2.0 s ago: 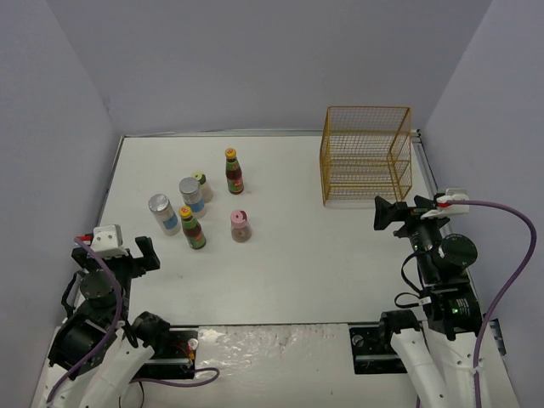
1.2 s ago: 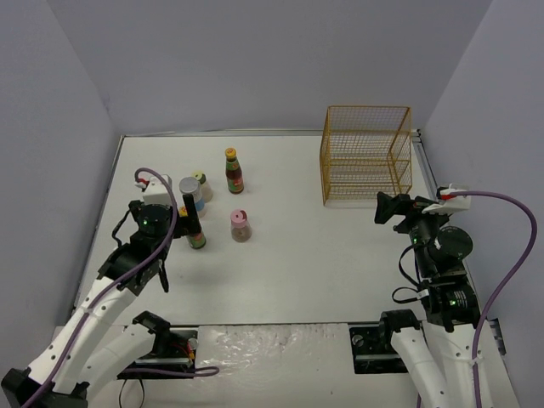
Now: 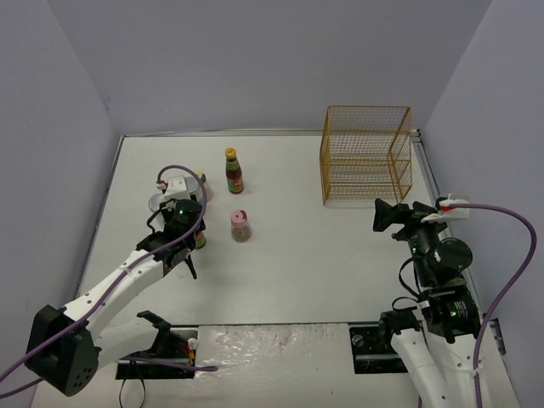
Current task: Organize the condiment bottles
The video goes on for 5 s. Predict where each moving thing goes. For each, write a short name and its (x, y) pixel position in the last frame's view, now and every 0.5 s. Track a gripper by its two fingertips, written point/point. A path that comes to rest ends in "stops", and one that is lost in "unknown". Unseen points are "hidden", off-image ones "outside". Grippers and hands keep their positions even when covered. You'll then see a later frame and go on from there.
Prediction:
yellow-capped sauce bottle: (193, 229) (193, 210) (252, 186) (293, 201) (293, 207) (293, 207) (293, 207) (293, 207) (293, 207) (292, 207) (301, 162)
robot's left gripper: (186, 216)/(195, 214) (188, 191)/(198, 190) (248, 163)/(258, 165) (296, 183)/(305, 186) (297, 194)/(305, 197) (283, 191)/(311, 200) (244, 170)/(277, 175) (164, 205)/(198, 202) (155, 216)/(188, 212) stops
robot's right gripper: (377, 199)/(410, 201) (377, 201)/(410, 203) (374, 202)/(407, 204) (368, 200)/(399, 203) (364, 201)/(394, 203) (359, 200)/(389, 203) (322, 187)/(352, 184) (285, 197)/(312, 187) (281, 198)/(300, 191) (287, 194)/(295, 191) (302, 136)/(311, 133)

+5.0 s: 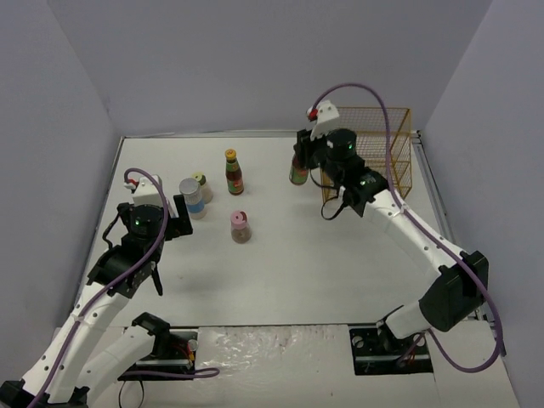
yellow-capped sauce bottle: (301, 162) (361, 112) (372, 102) (377, 110) (383, 128) (381, 137) (378, 140) stops
robot's left gripper: (152, 216)/(186, 212) (155, 217)/(188, 213) (156, 217)/(189, 214) (158, 219)/(191, 216) (159, 219)/(192, 216) (159, 219)/(192, 216) (159, 219)/(192, 216) (161, 219)/(193, 216) (193, 189)/(223, 189) (222, 158)/(249, 161) (240, 160)/(249, 161)
robot's right gripper: (297, 144)/(306, 141) (360, 79)/(370, 77) (369, 79)/(378, 79) (378, 75)/(387, 75) (384, 111)/(392, 112) (379, 120)/(387, 120) (373, 121)/(390, 122) (370, 120)/(399, 121) (352, 159)/(383, 158) (352, 176)/(380, 174) (350, 183)/(378, 181)

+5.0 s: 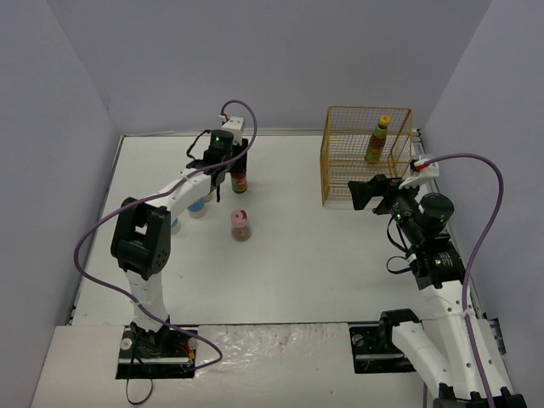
yellow-capped sauce bottle: (238, 172) (278, 200) (293, 223) (293, 223) (293, 222) (293, 222) (292, 221) (296, 157) (339, 113) (358, 108) (352, 128)
robot's left gripper: (240, 159)/(248, 161) (283, 189)/(292, 192) (284, 206)/(309, 217) (261, 183)/(290, 191) (177, 194)/(209, 192) (149, 223)/(182, 219) (150, 228)/(183, 224) stops
robot's right gripper: (350, 183)/(378, 181) (349, 184)/(378, 181) (346, 188)/(374, 185) (326, 195)/(353, 188) (286, 213)/(311, 199) (281, 218)/(298, 208) (285, 213)/(293, 208) (284, 133)/(295, 128) (334, 95)/(344, 94) (356, 78)/(367, 78) (349, 100)/(359, 100)

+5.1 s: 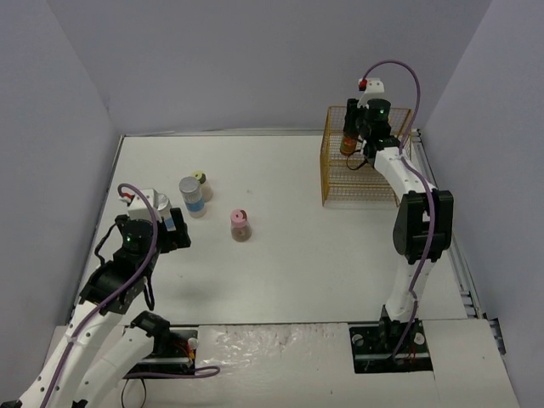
silver-lidded jar with blue label: (165, 214) (165, 214) (165, 214) (165, 214) (165, 214) (164, 214) (184, 224) (232, 227) (285, 225) stops
robot's left gripper: (154, 229)/(187, 225) (154, 229)/(187, 225) (154, 229)/(187, 225) (150, 229)/(182, 223) (146, 212)/(176, 202) (154, 213)/(171, 206) (170, 219)/(187, 215) (253, 226)/(269, 231) (284, 217)/(299, 223) (276, 204)/(303, 213) (192, 180)/(224, 178)
robot's right gripper: (347, 115)/(356, 115) (343, 121)/(356, 121) (340, 123)/(363, 122) (357, 115)/(391, 114) (346, 178)/(375, 177) (346, 186)/(375, 184) (346, 188)/(375, 186) (346, 190)/(375, 188) (343, 196)/(372, 194) (329, 204)/(357, 199) (283, 225)/(308, 211)

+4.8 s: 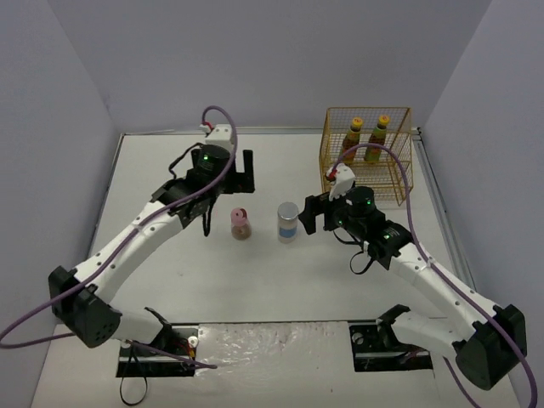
silver-lidded jar with blue label: (287, 223) (287, 223) (287, 224) (329, 179) (376, 137) (401, 129) (404, 130) (402, 138) (392, 149) (387, 161) (386, 161)
robot's left gripper: (223, 177)/(254, 179) (152, 214)/(184, 207) (143, 226)/(176, 218) (142, 226)/(174, 218) (144, 227)/(176, 220) (146, 229)/(177, 221) (147, 229)/(179, 222) (148, 229)/(179, 222) (148, 229)/(180, 222) (150, 230)/(181, 223) (153, 230)/(184, 224)
robot's right gripper: (299, 218)/(325, 207) (271, 226)/(295, 211) (277, 219)/(290, 212) (304, 174)/(320, 169) (383, 126)/(401, 127) (398, 115)/(415, 117) (397, 115)/(415, 117) (396, 128)/(413, 130) (386, 139)/(402, 141) (382, 146)/(397, 149) (379, 141)/(405, 146)

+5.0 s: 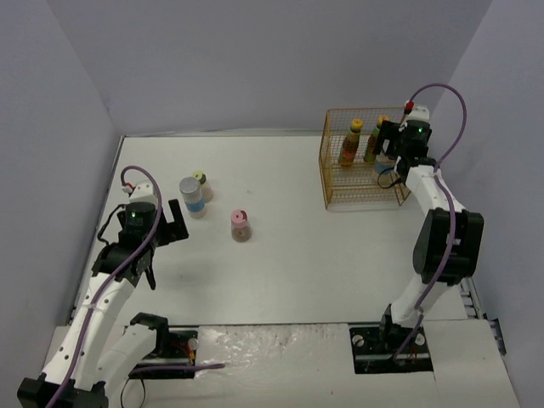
silver-lidded jar with blue label: (193, 197) (193, 197) (193, 197) (202, 200) (260, 197) (285, 225) (288, 232) (288, 232) (288, 232) (287, 207) hidden
robot's left gripper: (152, 230)/(184, 224) (165, 200)/(195, 194) (180, 184)/(206, 178) (193, 190)/(208, 188) (262, 183)/(278, 187) (287, 218)/(304, 227) (278, 211)/(305, 222) (194, 188)/(226, 187) (152, 215)/(183, 209) (152, 222)/(183, 216) (155, 221)/(186, 216)
robot's right gripper: (379, 142)/(403, 147) (370, 144)/(400, 149) (354, 177)/(383, 181) (352, 184)/(380, 187) (351, 190)/(379, 192) (349, 194)/(377, 195) (330, 203)/(357, 199) (285, 228)/(309, 213) (276, 234)/(294, 221) (278, 208)/(293, 200) (337, 123)/(356, 122)

